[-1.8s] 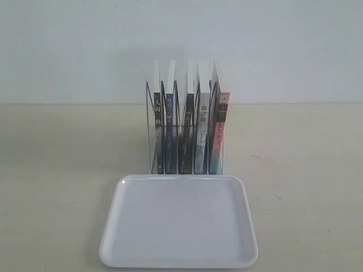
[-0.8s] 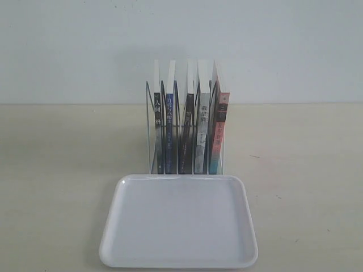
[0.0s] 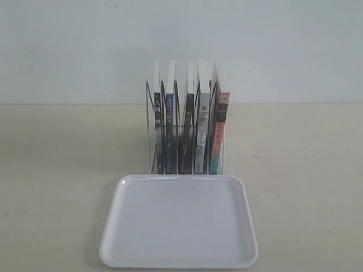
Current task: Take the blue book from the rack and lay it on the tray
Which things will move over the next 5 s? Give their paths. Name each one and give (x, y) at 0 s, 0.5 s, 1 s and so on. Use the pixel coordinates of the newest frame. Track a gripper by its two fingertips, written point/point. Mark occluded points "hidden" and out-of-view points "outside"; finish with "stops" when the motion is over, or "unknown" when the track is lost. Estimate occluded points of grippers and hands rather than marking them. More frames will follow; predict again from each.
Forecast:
dark brown book: (188, 119) (188, 119) (188, 119) (188, 119) (188, 119) (188, 119) (188, 119) (188, 119) (186, 119) (186, 119) (187, 99)
robot's right gripper: outside outside outside outside (215, 23)/(215, 23) (169, 55)/(169, 55) (151, 61)/(176, 56) (170, 79)/(193, 77) (168, 90)/(191, 88) (174, 102)/(187, 101) (180, 95)/(186, 95)

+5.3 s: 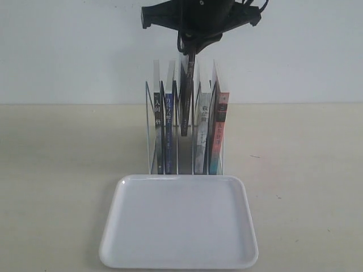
dark brown book: (187, 84) (187, 85) (186, 93) (186, 107) (186, 118) (188, 119) stops
red and teal book: (218, 118) (218, 118) (218, 118) (218, 118) (218, 118) (218, 118) (218, 118) (218, 118) (218, 118) (219, 118) (219, 110)
robot's right gripper: (180, 50)/(187, 50) (181, 50)/(188, 50) (181, 50)/(188, 50) (178, 85)/(184, 84) (167, 86)/(185, 83) (175, 51)/(195, 50) (239, 55)/(260, 53) (220, 81)/(239, 80) (206, 75)/(225, 75) (210, 87)/(228, 86) (213, 96)/(223, 96)

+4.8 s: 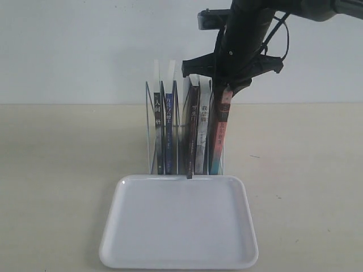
red and teal book: (219, 118) (220, 97) (222, 86) (223, 79) (221, 83) (218, 110) (219, 116) stops
robot's right gripper: (213, 96)/(223, 96) (213, 65)/(224, 65) (217, 45)/(228, 45) (218, 44)/(229, 44) (215, 49)/(225, 49) (207, 80)/(221, 79) (198, 32)/(227, 34) (135, 45)/(167, 49) (139, 73)/(169, 74) (153, 78)/(177, 78) (156, 90)/(174, 89)

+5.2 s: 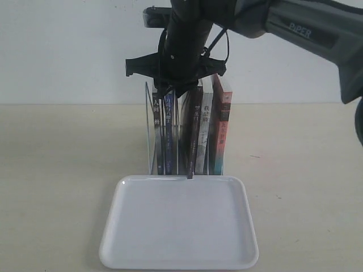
blue book: (170, 119) (175, 116) (177, 80) (184, 58) (192, 35) (152, 27) (230, 181) (266, 145) (205, 176) (191, 180) (212, 200)
robot's right gripper: (157, 95)/(173, 95) (166, 88)/(173, 87) (171, 43)/(178, 43) (172, 46)/(179, 45) outside outside (237, 154)/(245, 152) (272, 112)/(281, 110) (161, 131)/(170, 125) (168, 126)/(177, 121) (193, 179)/(202, 175)

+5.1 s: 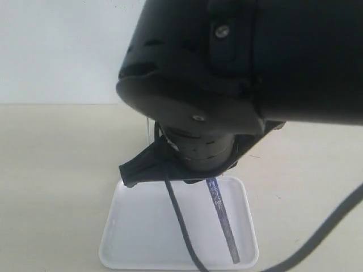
blue book: (217, 205) (237, 196) (235, 191) (233, 189) (232, 190) (224, 197) (206, 211) (188, 225) stops
white tray: (179, 222) (179, 222) (179, 222) (182, 223) (188, 225) (190, 226) stops
robot's right gripper: (196, 170)/(205, 166) (220, 156)/(229, 153) (220, 154)/(228, 151) (222, 149)/(230, 147) (209, 158)/(216, 155) (192, 190)/(224, 178) (155, 196)/(196, 189) (139, 147)/(141, 147) (140, 147)/(141, 147) (137, 143)/(138, 143) (205, 95)/(206, 95)

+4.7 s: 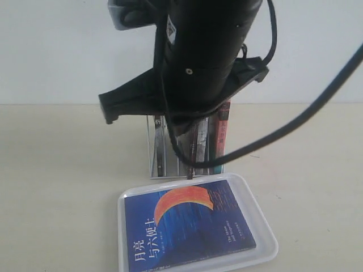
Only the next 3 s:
robot's right gripper: (172, 129)/(173, 129) (283, 101)/(284, 100) outside outside outside outside outside

